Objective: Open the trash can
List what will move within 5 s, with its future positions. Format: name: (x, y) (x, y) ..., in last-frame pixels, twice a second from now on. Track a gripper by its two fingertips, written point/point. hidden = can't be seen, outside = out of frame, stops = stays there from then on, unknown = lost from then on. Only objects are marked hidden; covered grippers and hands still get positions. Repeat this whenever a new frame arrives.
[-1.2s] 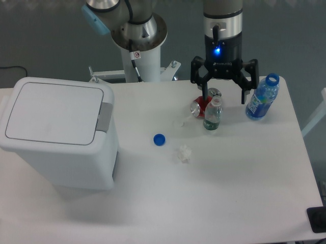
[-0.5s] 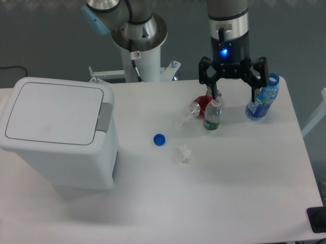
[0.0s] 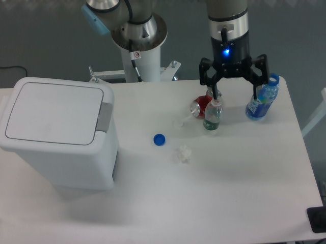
gripper: (254, 96)/(218, 97) (249, 92)/(213, 100) (224, 105)/(189, 114) (203, 115)/(169, 123) (181, 120)/(147, 125) (162, 123)/(128, 123) (158, 119)/(123, 120) (151, 120)/(117, 120) (147, 119)/(112, 119) stops

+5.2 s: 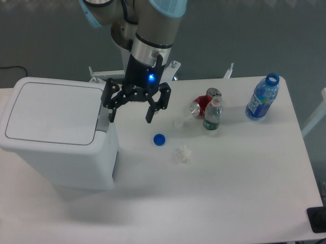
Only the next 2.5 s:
white trash can lid: (55, 113) (55, 113) (55, 113) (26, 95) (10, 91) (10, 91)
gripper: (147, 121)/(113, 120) (146, 120)/(112, 120) (146, 120)/(112, 119) (145, 120)/(112, 120) (146, 120)/(112, 120) (163, 109)/(128, 110)

